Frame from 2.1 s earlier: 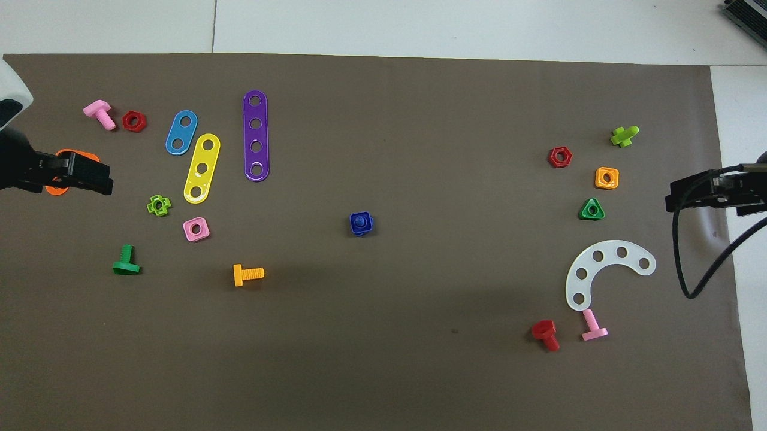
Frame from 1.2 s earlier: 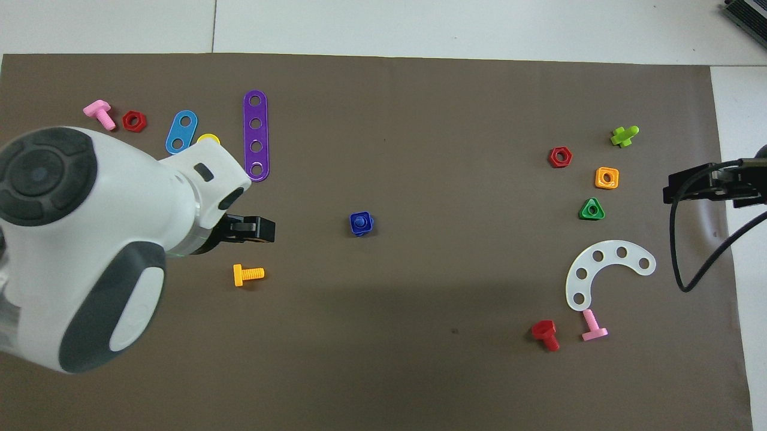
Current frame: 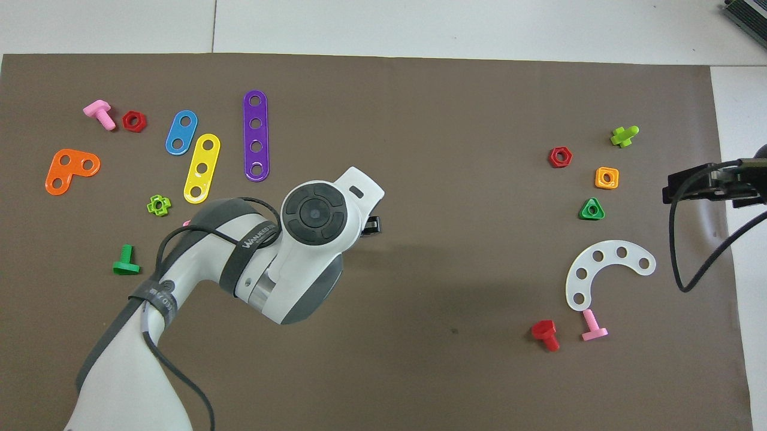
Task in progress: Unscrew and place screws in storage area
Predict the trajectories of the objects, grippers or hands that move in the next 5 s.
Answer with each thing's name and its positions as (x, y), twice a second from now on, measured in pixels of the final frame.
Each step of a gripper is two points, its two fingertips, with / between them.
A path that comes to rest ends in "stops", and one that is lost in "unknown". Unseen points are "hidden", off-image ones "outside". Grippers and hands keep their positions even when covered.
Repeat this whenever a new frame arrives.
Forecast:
robot's left gripper: (363, 226)/(319, 231) (372, 214)/(331, 218) (374, 210)/(336, 212) (373, 211)/(337, 212) (371, 211)/(340, 213) (370, 213)/(343, 215) (370, 213)/(345, 215) (369, 213)/(348, 215) (369, 213)/(348, 214) (368, 210)/(347, 212) (370, 204)/(348, 207)

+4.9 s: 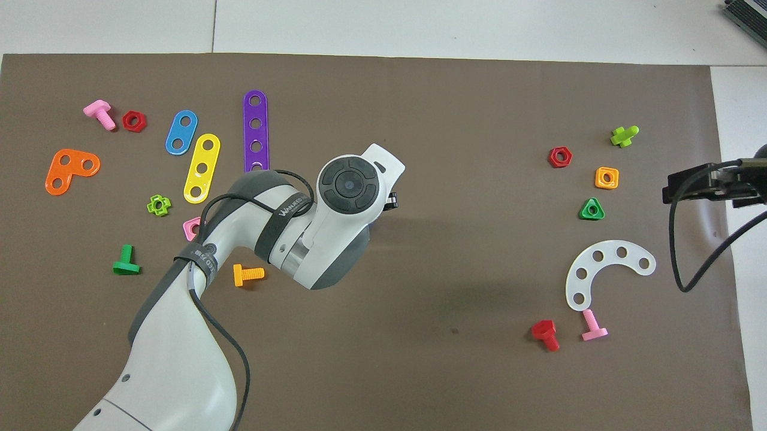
blue square nut: hidden (333, 199) (294, 198) (250, 210) stops
robot's left gripper: (370, 205)/(348, 208) (355, 194)/(333, 197) (301, 186)/(279, 185) (259, 205)/(239, 200) (246, 198)/(203, 189) (141, 187)/(85, 185) (95, 208)/(30, 208) stops
robot's right gripper: (734, 199)/(668, 195) (734, 199)/(668, 195) (736, 193)/(670, 189) (656, 194)/(591, 191) (473, 197)/(419, 191) (397, 207)/(351, 203) (375, 215)/(341, 213) (370, 218)/(351, 217) (370, 218)/(353, 217) (365, 216)/(356, 216) (419, 176)/(409, 174)

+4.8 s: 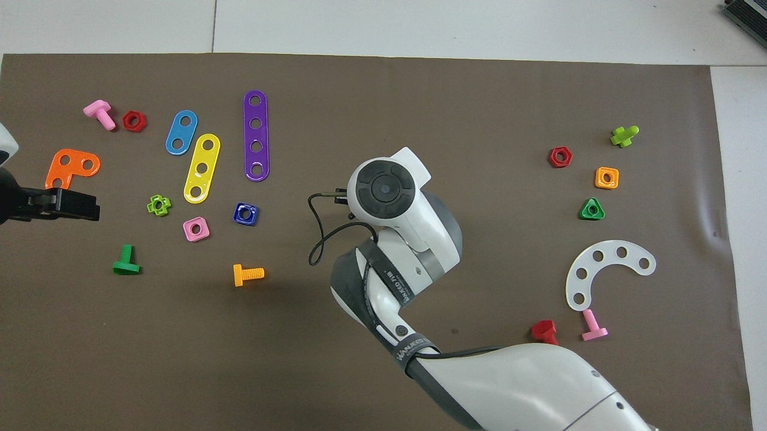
blue triangle-head screw: hidden (497, 172) (549, 195) (558, 201) stops
robot's right gripper: (375, 200)/(366, 199) (503, 164)/(493, 163) (565, 188)/(556, 187) (564, 195)/(556, 194) (580, 184)/(548, 182) (675, 172)/(621, 166) (751, 196)/(685, 189) (753, 201)/(686, 194) (753, 207)/(686, 200) (755, 208)/(689, 201) (749, 216)/(683, 210)

